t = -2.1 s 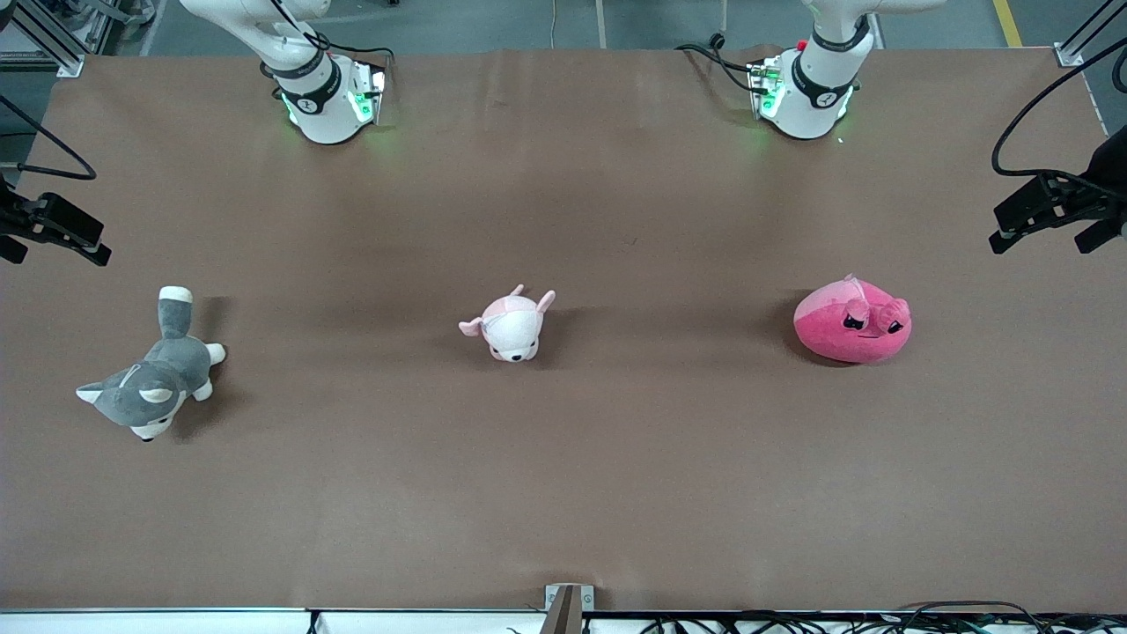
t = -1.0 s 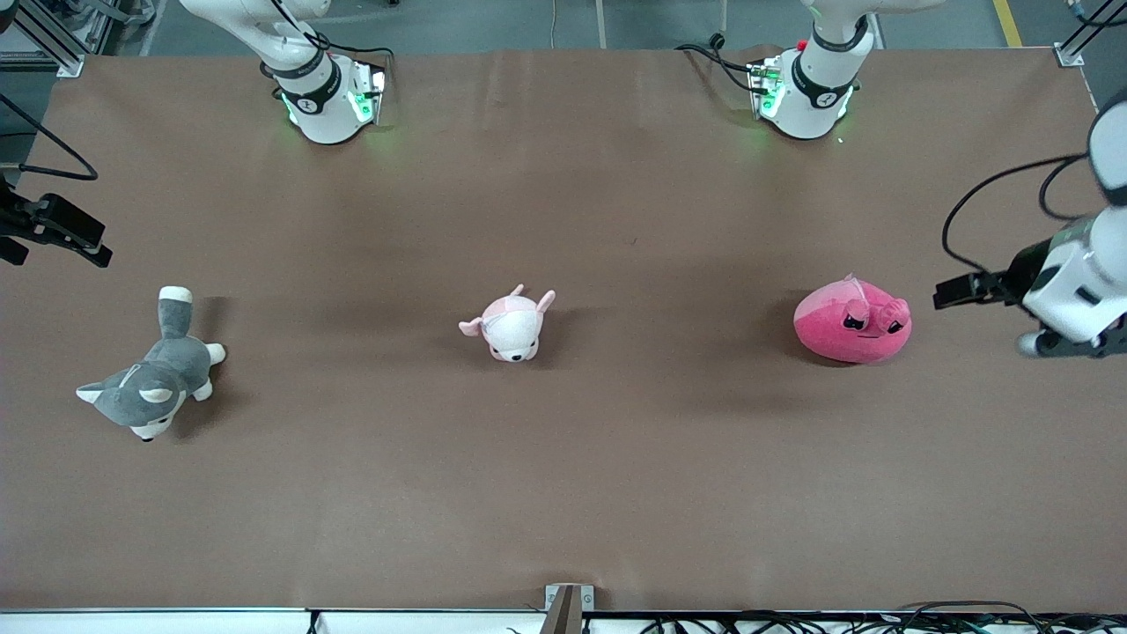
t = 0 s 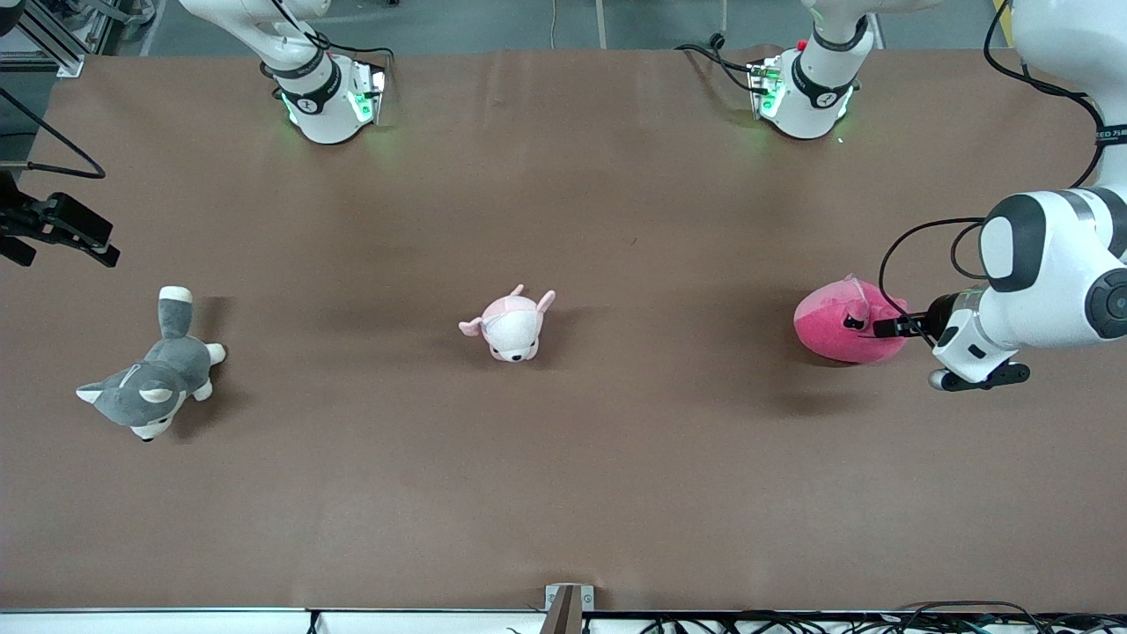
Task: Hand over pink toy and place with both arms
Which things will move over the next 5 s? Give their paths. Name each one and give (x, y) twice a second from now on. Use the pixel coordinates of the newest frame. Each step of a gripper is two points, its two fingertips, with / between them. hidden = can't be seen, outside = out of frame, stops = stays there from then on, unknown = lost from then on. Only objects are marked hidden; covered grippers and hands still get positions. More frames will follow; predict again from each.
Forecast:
bright pink round plush toy: (852, 321) (856, 324) (821, 324) (720, 295) (612, 264) (539, 257) (466, 251) (453, 250) stops
robot's left gripper: (878, 329)/(921, 323) (886, 319)/(896, 317) (876, 312)/(883, 310) (739, 277)/(746, 274) (595, 223)/(603, 221) (470, 222)/(477, 221) (452, 215)/(459, 214) stops
robot's right gripper: (35, 259)/(113, 260) (51, 262)/(129, 261) (76, 275)/(151, 274) (117, 278)/(185, 274) (219, 251)/(256, 240) (309, 229)/(337, 216) (353, 218)/(383, 202) (378, 223)/(411, 206) (389, 224)/(424, 207) (399, 221)/(421, 211) (408, 219)/(413, 217)

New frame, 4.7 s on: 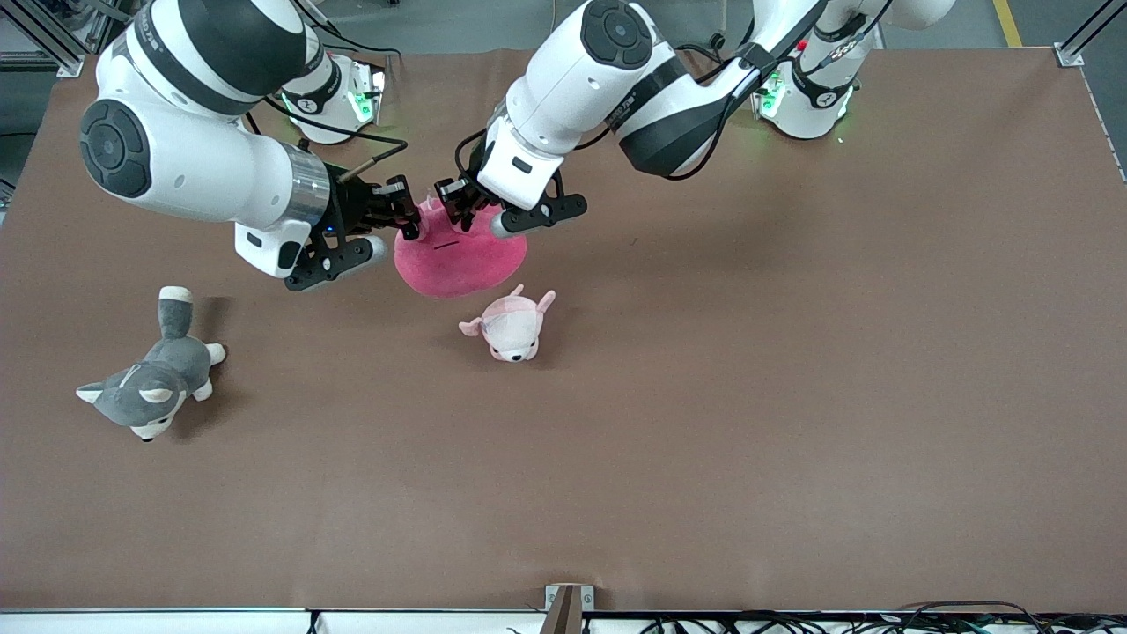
bright pink round plush toy: (460, 248) (447, 254) (424, 270) (387, 300) (351, 328) (339, 340) (334, 350) (336, 358) (328, 363) (308, 368) (311, 368)
robot's left gripper: (451, 216)/(458, 215) (451, 218)/(459, 216) (457, 214)/(507, 203) (654, 265)/(713, 253) (869, 288)/(930, 283) (966, 228)/(1034, 228) (976, 230)/(1046, 230) (990, 235)/(1064, 234) (989, 239)/(1062, 237) (980, 241)/(1053, 240) (978, 240)/(1051, 240)
robot's right gripper: (404, 220)/(418, 213) (408, 219)/(412, 217) (403, 220)/(408, 218) (336, 257)/(340, 255) (307, 305)/(310, 304) (307, 321)/(310, 320) (302, 332)/(305, 332) (297, 344)/(300, 344) (291, 352)/(299, 351) (195, 349)/(238, 346) (69, 304)/(138, 305)

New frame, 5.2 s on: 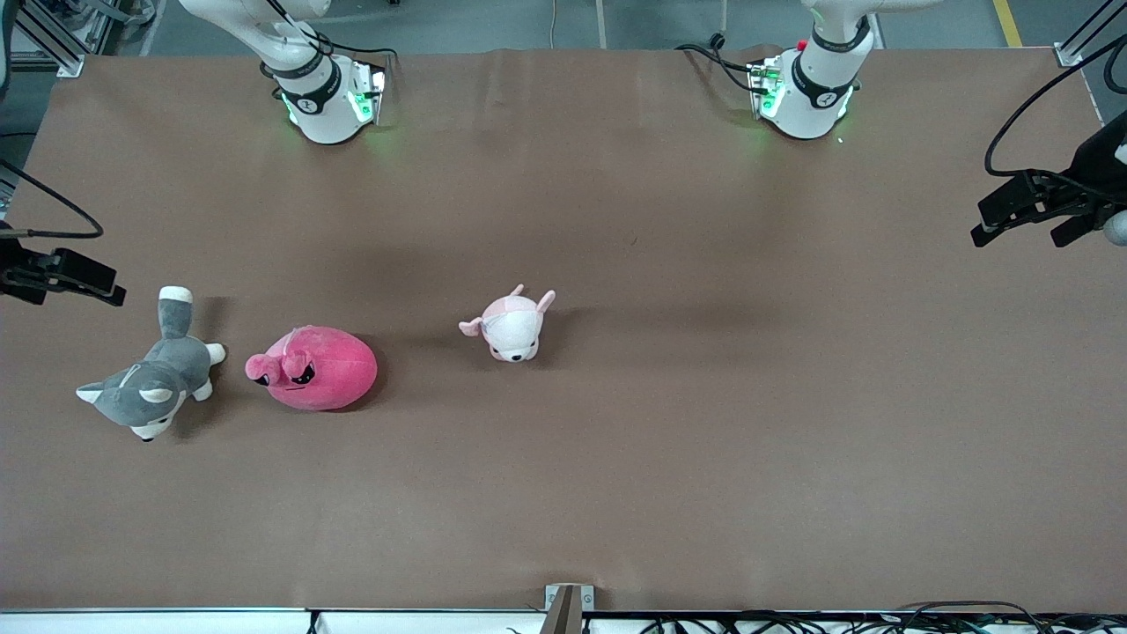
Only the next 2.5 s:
robot's right gripper: (46, 296)/(120, 298) (32, 284)/(108, 285) (27, 281)/(103, 282) (22, 270)/(98, 272) (24, 262)/(100, 264) (18, 262)/(93, 264)

